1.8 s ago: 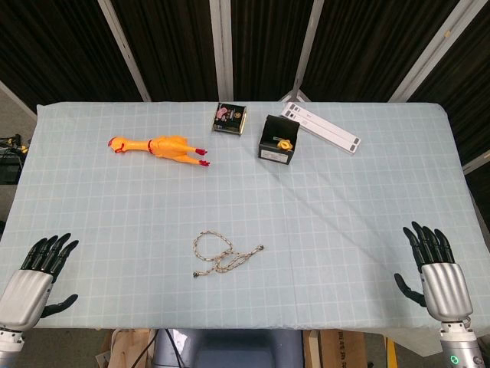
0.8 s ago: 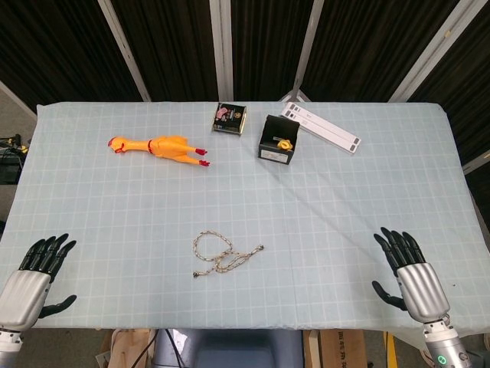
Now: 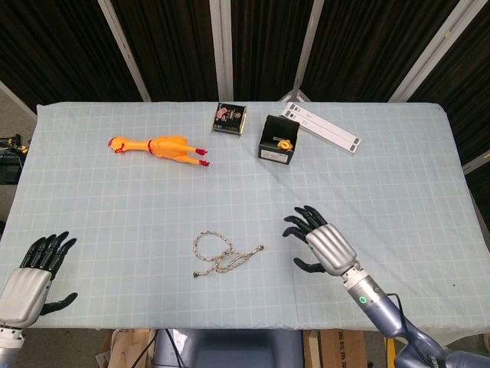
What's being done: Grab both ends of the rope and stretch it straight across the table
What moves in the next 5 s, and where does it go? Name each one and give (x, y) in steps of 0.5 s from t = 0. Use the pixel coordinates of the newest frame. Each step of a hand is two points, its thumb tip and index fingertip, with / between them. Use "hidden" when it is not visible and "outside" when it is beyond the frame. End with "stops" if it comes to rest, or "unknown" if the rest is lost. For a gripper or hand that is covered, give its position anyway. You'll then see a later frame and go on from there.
left robot hand: (77, 294)/(76, 238) (78, 294)/(78, 238) (80, 293)/(79, 238) (79, 292)/(78, 236) (78, 290)/(76, 235) (77, 289)/(75, 234) (76, 289)/(74, 234) (75, 290)/(73, 234) (75, 290)/(72, 234) (79, 289)/(78, 234) (95, 285)/(101, 236)
right robot hand: (295, 259)/(283, 235) (277, 259)/(269, 241) (263, 258)/(258, 245) (259, 256)/(255, 245) (256, 257)/(253, 246) (253, 257)/(250, 249) (252, 255)/(250, 250) (252, 255)/(251, 251) (255, 254)/(254, 251) (263, 248)/(262, 245) (272, 242)/(270, 239)

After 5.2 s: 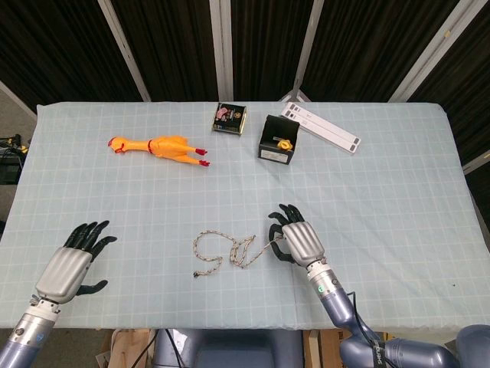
braided rope: (231, 252) (231, 251) (233, 251) (234, 250) (234, 250) (234, 250) (234, 249) (233, 249) (232, 246) (230, 243) (226, 237)
left robot hand: (106, 282)/(116, 238) (149, 275)/(161, 246) (180, 278)/(188, 257) (191, 278)/(197, 262) (198, 279)/(203, 267) (198, 277)/(202, 270) (196, 273)/(199, 271) (191, 270)/(194, 270) (186, 266)/(188, 266) (170, 256)/(173, 255) (136, 238)/(139, 237)
right robot hand: (273, 242)/(272, 240) (274, 242)/(273, 240) (278, 240)/(276, 238) (280, 238)/(278, 236) (280, 238)/(279, 235) (281, 238)/(280, 235) (282, 237)/(281, 235) (283, 237)/(281, 235) (284, 236)/(283, 234) (290, 232)/(288, 230) (300, 226)/(299, 223)

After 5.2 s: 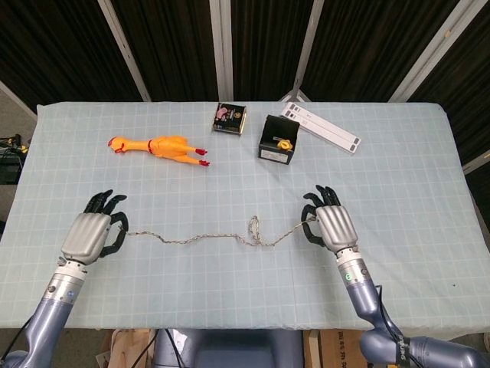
braided rope: (224, 235) (222, 229) (223, 225) (224, 223) (226, 222) (227, 222) (228, 224) (231, 225) (233, 236) (233, 241) (233, 244)
left robot hand: (122, 231)/(126, 230) (98, 224)/(101, 224) (82, 225)/(85, 224) (71, 227)/(74, 226) (64, 228)/(68, 227) (62, 230)/(66, 230) (64, 233)/(67, 232) (67, 234)/(70, 233) (75, 240)/(78, 239) (78, 249)/(81, 234) (80, 258)/(83, 226)
right robot hand: (305, 223)/(303, 221) (330, 214)/(329, 211) (353, 207)/(351, 205) (367, 205)/(365, 202) (377, 206)/(376, 203) (384, 209)/(383, 207) (387, 213)/(385, 210) (388, 216)/(388, 213) (384, 223)/(383, 221) (386, 229)/(387, 213) (390, 235)/(393, 201)

